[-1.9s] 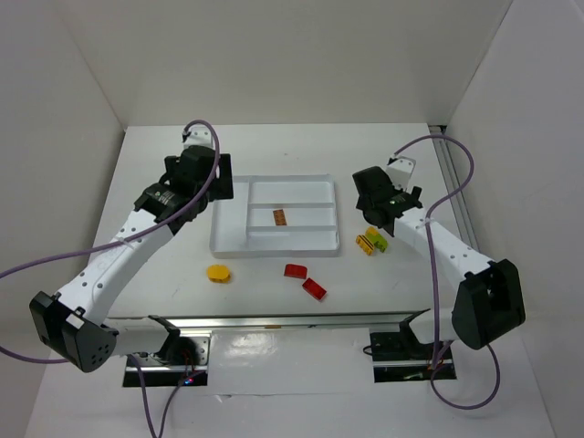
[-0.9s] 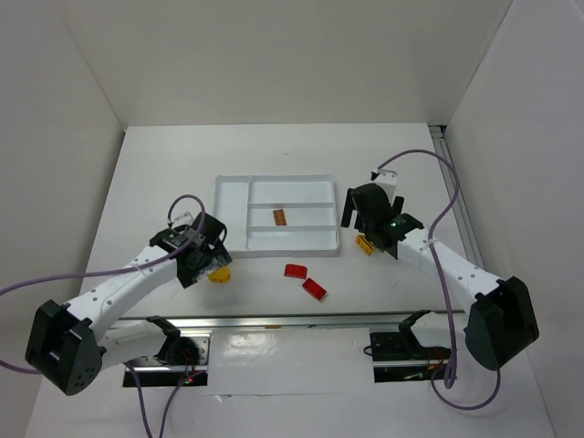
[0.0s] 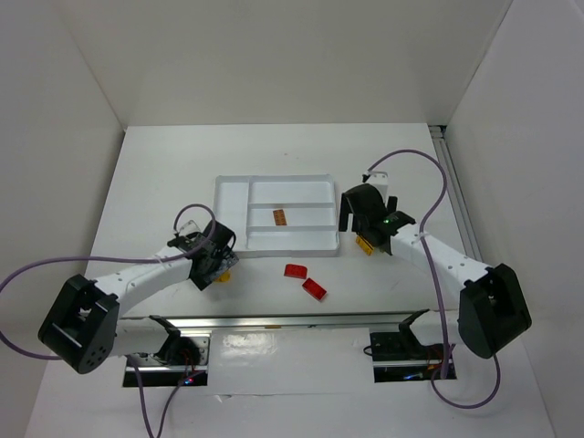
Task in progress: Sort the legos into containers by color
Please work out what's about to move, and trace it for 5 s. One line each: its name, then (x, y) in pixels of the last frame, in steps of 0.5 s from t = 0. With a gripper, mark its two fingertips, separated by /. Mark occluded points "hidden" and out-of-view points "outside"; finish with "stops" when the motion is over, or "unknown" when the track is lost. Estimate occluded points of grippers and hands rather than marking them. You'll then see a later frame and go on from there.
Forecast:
yellow oval lego: (218, 273) (216, 275) (216, 270) (231, 222) stops
red rectangular lego: (314, 289) (314, 289) (314, 289) (314, 289) (314, 289) (314, 289) hidden hidden hidden hidden (309, 190)
robot's left gripper: (210, 280)/(231, 263) (213, 277)/(228, 264) (204, 283)/(220, 271) (225, 220)/(243, 213) (224, 219)/(243, 213) (222, 199)/(250, 190) (218, 177)/(247, 168) (208, 174)/(238, 165) (204, 190)/(235, 181) stops
robot's right gripper: (348, 221)/(379, 223) (347, 221)/(378, 223) (350, 222)/(380, 226) (358, 208)/(389, 214) (321, 249)/(350, 244) (303, 296)/(327, 281) (307, 292)/(317, 285) (308, 197)/(320, 195) (309, 185)/(319, 184) (295, 197)/(316, 192) (297, 277)/(318, 260)

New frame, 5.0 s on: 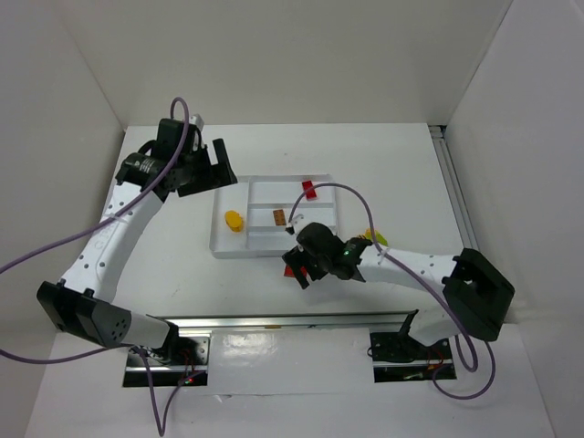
red curved lego: (296, 271) (296, 271) hidden hidden hidden hidden hidden (294, 194) stops
robot's left gripper: (204, 187)/(235, 180) (205, 187)/(235, 180) (208, 187)/(238, 180) (210, 184)/(240, 176) (208, 179)/(238, 172) (205, 180)/(235, 171) (197, 184)/(228, 174) (194, 187)/(225, 177) (200, 188)/(230, 179) (216, 193)/(245, 187) (219, 193)/(248, 187)
robot's right gripper: (297, 277)/(318, 260) (294, 281)/(312, 265) (288, 273)/(296, 265) (289, 273)/(298, 265) (301, 248)/(311, 241) (303, 211)/(314, 208) (291, 190)/(302, 188) (281, 190)/(303, 187) (334, 184)/(351, 186) (365, 233)/(390, 247) (361, 233)/(382, 251)

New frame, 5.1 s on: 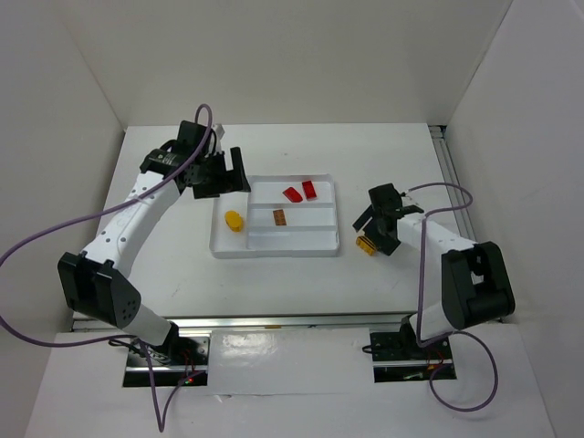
small yellow square lego: hidden hidden (349, 203) (336, 211) (331, 214) (329, 216) (329, 217) (328, 210) (317, 186) (297, 170) (296, 171)
lime green curved lego: hidden hidden hidden hidden hidden hidden hidden hidden (330, 179) (308, 162) (308, 163)
lime green square lego: hidden hidden hidden hidden hidden hidden hidden hidden (327, 188) (307, 172) (306, 173)
yellow lego with black stripes: (366, 245) (365, 242) (356, 220) (346, 224) (344, 226) (344, 226) (344, 226) (342, 218) (332, 195) (313, 179) (313, 180)
robot's left gripper: (220, 194)/(249, 189) (221, 198)/(249, 193) (275, 197)/(297, 196) (313, 200)/(328, 198) (320, 209)/(332, 206) (331, 217)/(336, 214) (331, 219)/(333, 217) (334, 215)/(337, 211) (307, 186)/(309, 182) (295, 177)/(296, 174) (294, 178)/(296, 175)
robot's right gripper: (360, 231)/(380, 248) (359, 232)/(376, 243) (345, 215)/(365, 219) (332, 221)/(351, 217) (329, 226)/(346, 220) (330, 226)/(348, 220) (330, 227)/(348, 220) (332, 222)/(360, 215) (339, 199)/(364, 199) (314, 193)/(323, 200) (309, 184)/(313, 190)

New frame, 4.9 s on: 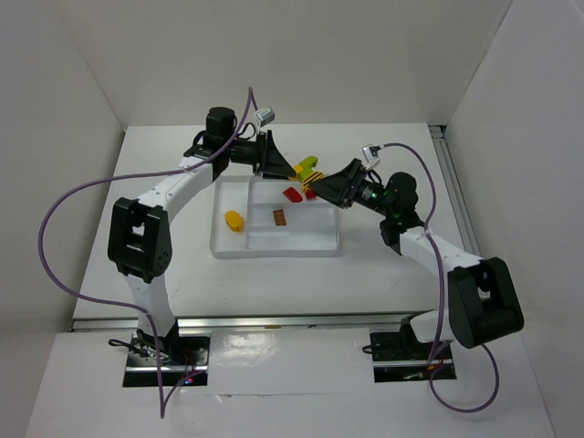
small yellow square lego: (297, 171) (296, 171) (296, 170) (295, 170) (282, 161) (251, 179) (232, 188) (228, 201) stops
lime green curved lego: (308, 163) (307, 162) (306, 162) (303, 161) (304, 169) (309, 174) (317, 177) (318, 187) (308, 200) (303, 206) (302, 205)
lime green square lego: (307, 173) (306, 172) (305, 172) (303, 172) (304, 180) (309, 185) (316, 188) (318, 198) (313, 211) (310, 217) (309, 217)
yellow lego with black stripes: (313, 181) (311, 180) (310, 179) (309, 179) (311, 187) (315, 192) (321, 195) (325, 205) (322, 215) (320, 220) (317, 220)
robot's left gripper: (294, 178)/(296, 175) (293, 178)/(295, 175) (293, 178)/(294, 175) (292, 180)/(294, 177) (280, 170)/(282, 167) (250, 178)/(257, 174) (229, 190)/(239, 187) (233, 193)/(254, 187) (289, 190)/(294, 195) (301, 200)/(298, 208) (306, 204)/(306, 207)
robot's right gripper: (310, 183)/(314, 189) (307, 181)/(309, 185) (305, 181)/(308, 184) (304, 178)/(305, 181) (305, 186)/(306, 188) (310, 194)/(314, 195) (316, 196)/(322, 197) (319, 203)/(326, 204) (315, 218)/(320, 216) (313, 224)/(315, 221) (311, 224)/(313, 220)

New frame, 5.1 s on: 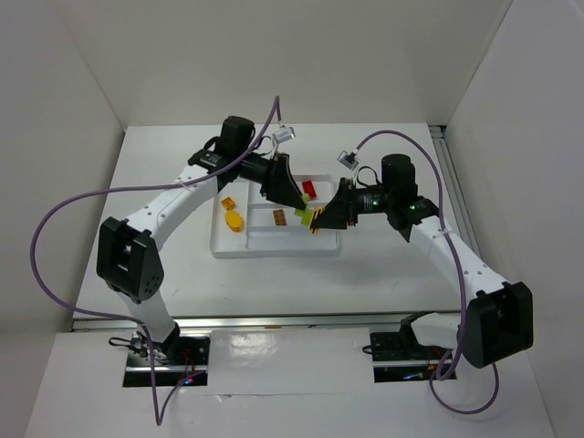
lime green curved lego: (302, 205) (291, 197) (271, 196) (281, 226) (280, 232) (283, 237) stops
lime green square lego: (308, 217) (311, 211) (321, 200) (337, 193) (335, 194) (325, 203) (312, 213) (309, 214) (308, 213) (305, 210) (299, 213)
yellow lego with black stripes: (317, 220) (319, 215) (328, 205) (341, 200) (340, 202) (330, 208) (321, 216) (318, 217) (316, 217) (320, 215) (338, 210)
robot's left gripper: (306, 204)/(306, 207) (294, 192)/(294, 193) (270, 196)/(277, 196) (279, 226)/(287, 228) (271, 230)/(291, 234) (269, 203)/(287, 206) (292, 209)/(291, 215) (307, 215)/(302, 221) (311, 216)/(308, 219) (308, 210)/(307, 212) (298, 223)/(304, 223)
robot's right gripper: (311, 223)/(313, 220) (311, 219)/(315, 216) (324, 204)/(332, 203) (336, 200)/(345, 200) (336, 201)/(345, 201) (326, 209)/(334, 208) (315, 219)/(317, 215) (313, 219)/(314, 216) (311, 220)/(312, 216) (310, 217)/(313, 213) (336, 210)/(346, 211)

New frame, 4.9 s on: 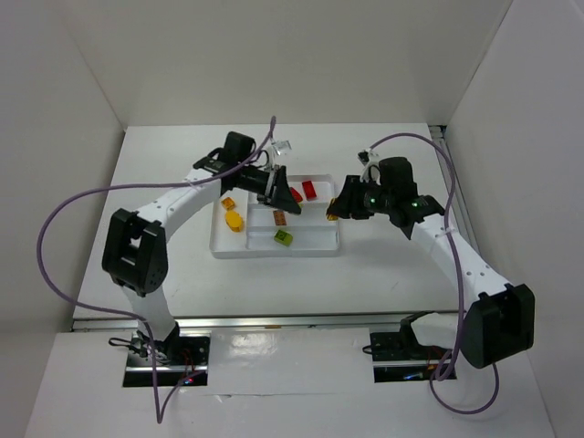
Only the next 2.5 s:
lime green square lego: (297, 206) (304, 239) stops
yellow lego with black stripes: (333, 210) (355, 209) (354, 212) (295, 212) (270, 207) (245, 202)
robot's left gripper: (296, 211)/(300, 212) (303, 239)/(312, 240) (290, 233)/(314, 238) (215, 168)/(244, 166) (160, 188)/(187, 177) (163, 193)/(190, 182)
robot's right gripper: (329, 210)/(338, 210) (352, 207)/(362, 209) (352, 210)/(363, 212) (290, 212)/(300, 210) (230, 191)/(239, 188) (233, 190)/(258, 183)

